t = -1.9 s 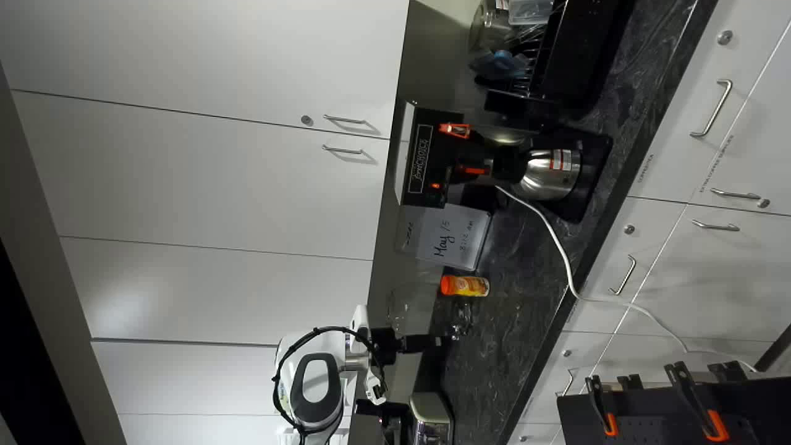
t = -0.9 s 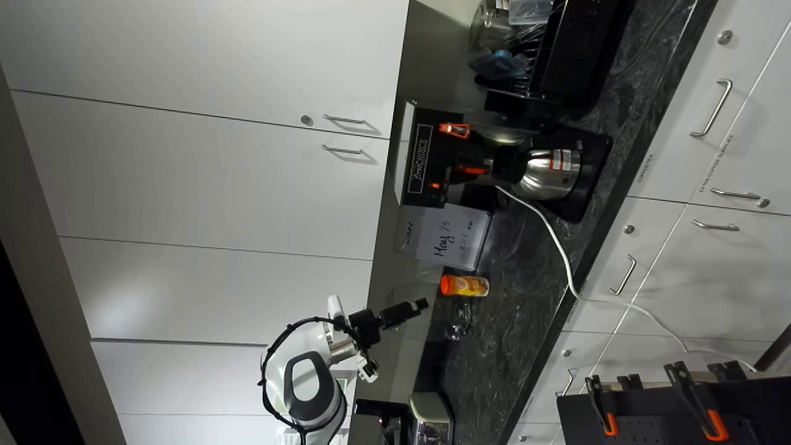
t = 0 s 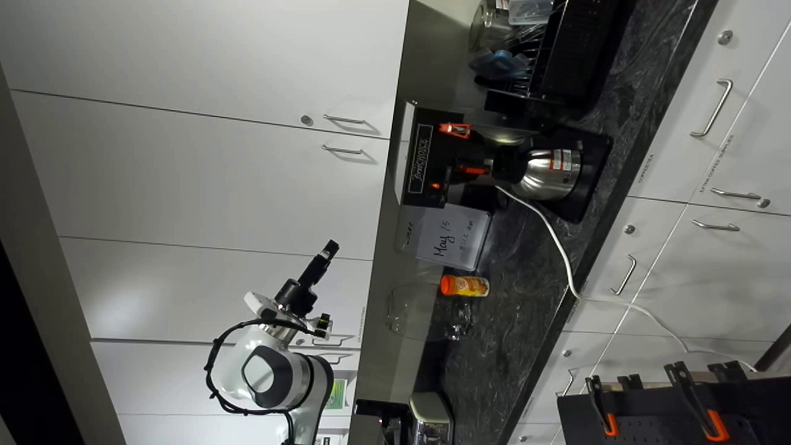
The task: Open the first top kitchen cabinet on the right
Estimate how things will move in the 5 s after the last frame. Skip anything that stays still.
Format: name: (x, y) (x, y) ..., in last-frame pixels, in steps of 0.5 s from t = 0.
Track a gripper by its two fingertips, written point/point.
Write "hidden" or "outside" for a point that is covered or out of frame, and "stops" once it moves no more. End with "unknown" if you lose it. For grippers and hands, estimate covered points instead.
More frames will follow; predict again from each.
gripper: (334, 241)/(336, 245) (336, 242)/(338, 246) (325, 221)/(329, 228) (323, 182)/(330, 193) (317, 157)/(327, 170) (318, 150)/(327, 164) (325, 149)/(332, 164) (321, 134)/(328, 149) (322, 124)/(328, 140) (327, 116)/(332, 134) (326, 111)/(330, 129)

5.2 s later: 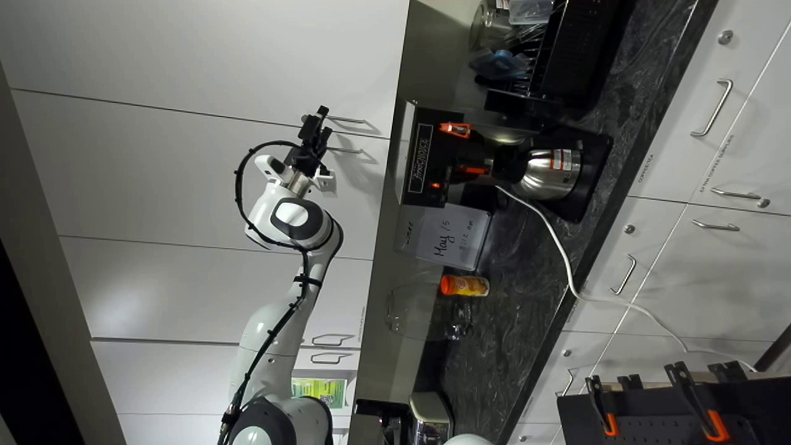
gripper: (325, 109)/(329, 128) (327, 101)/(330, 121) (332, 96)/(335, 116) (326, 94)/(334, 110) stops

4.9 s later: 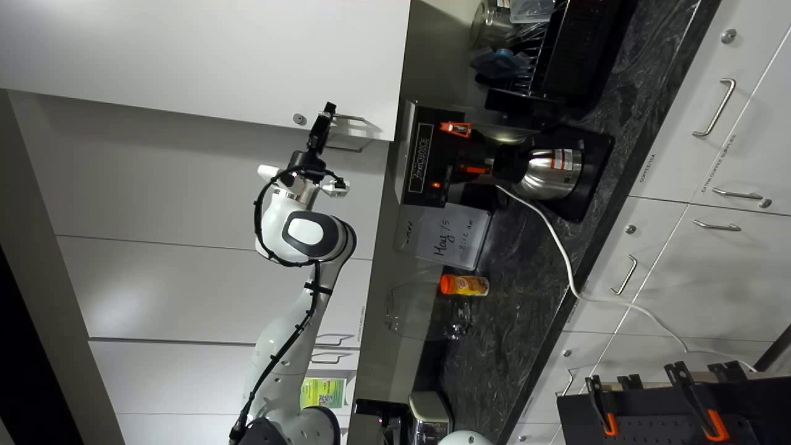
gripper: (330, 105)/(329, 110) (329, 106)/(329, 108) (329, 102)/(329, 105) (328, 100)/(328, 103) (328, 99)/(328, 102) (245, 98)/(254, 108) (154, 188)/(192, 170) (230, 185)/(250, 185) (255, 179)/(267, 190) (289, 151)/(300, 166) (296, 126)/(310, 141)

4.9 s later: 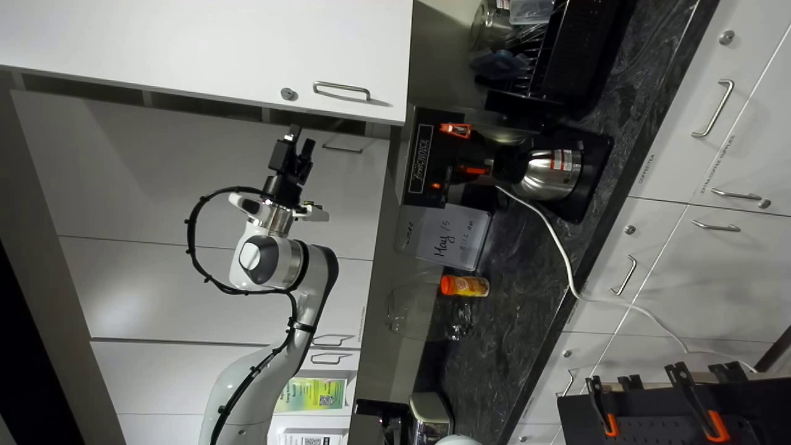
white cabinet door with metal handle and lock: (222, 49) (222, 49) (223, 49) (226, 45) (238, 35) (298, 20) hidden hidden hidden hidden hidden
gripper: (296, 126)/(310, 141) (300, 124)/(310, 135) (304, 116)/(306, 118) (314, 100)/(314, 101) (310, 79)/(310, 80) (304, 41)/(304, 41) (296, 14)/(296, 14) (266, 43)/(266, 43) (271, 81)/(271, 81) (278, 120)/(277, 124) (282, 125)/(279, 134)

